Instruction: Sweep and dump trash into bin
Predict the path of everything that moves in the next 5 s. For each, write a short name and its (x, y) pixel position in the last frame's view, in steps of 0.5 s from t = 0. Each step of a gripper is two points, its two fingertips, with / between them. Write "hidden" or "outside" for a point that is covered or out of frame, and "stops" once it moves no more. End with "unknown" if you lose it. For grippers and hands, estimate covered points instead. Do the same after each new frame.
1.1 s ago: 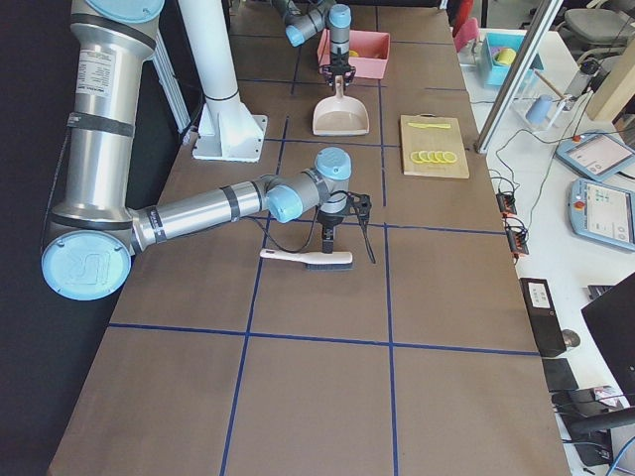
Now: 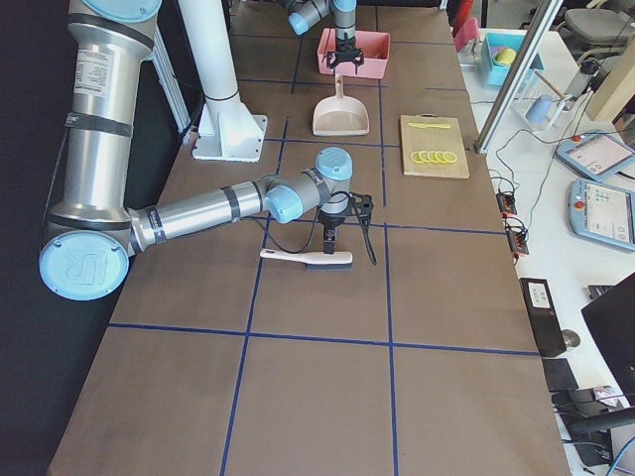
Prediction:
robot's left gripper: (358, 71)/(338, 74) (375, 38)/(358, 47) (383, 2)/(373, 12) outside outside/(365, 1) outside/(359, 3) stops
robot's right gripper: (332, 226)/(330, 252) (341, 227)/(339, 253) (352, 225)/(351, 251) (364, 226)/(364, 253) (366, 255)/(367, 286) (362, 289)/(362, 322) (355, 307)/(352, 342) (351, 307)/(347, 344) (347, 317)/(344, 354) stops

